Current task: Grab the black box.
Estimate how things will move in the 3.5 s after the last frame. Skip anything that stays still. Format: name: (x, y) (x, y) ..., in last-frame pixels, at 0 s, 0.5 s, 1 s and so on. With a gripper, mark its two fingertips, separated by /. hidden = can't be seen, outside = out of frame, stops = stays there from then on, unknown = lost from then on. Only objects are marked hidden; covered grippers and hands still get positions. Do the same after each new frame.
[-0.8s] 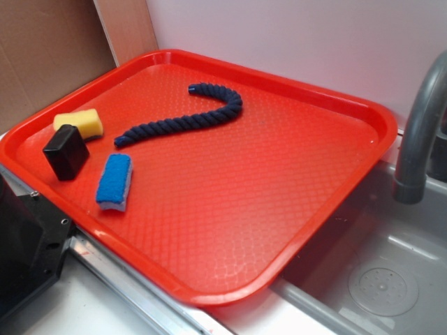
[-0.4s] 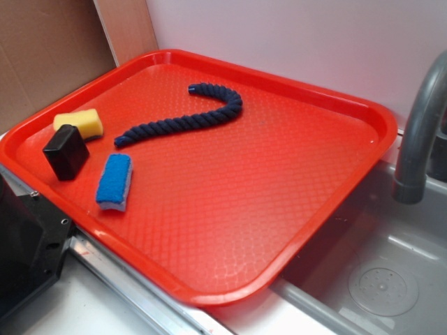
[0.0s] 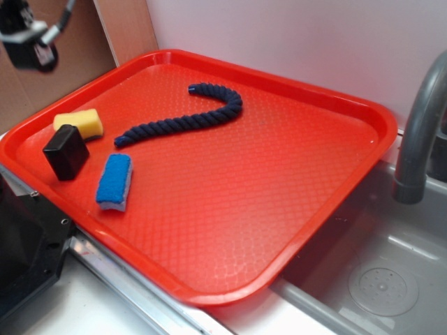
black box: (66, 152) (67, 153) (71, 155) (75, 158) (75, 158) (70, 154) (64, 156) (48, 78)
blue sponge: (115, 182) (115, 182) (115, 182) (115, 182) (116, 181) (126, 176) (161, 166) (161, 166)
robot's right gripper: outside/(45, 66) (9, 115)/(56, 121) (42, 138)/(86, 142) (44, 137)/(89, 141) (50, 128)/(86, 136) (75, 158)/(109, 166) (78, 157)/(100, 163) (66, 71)/(85, 75)

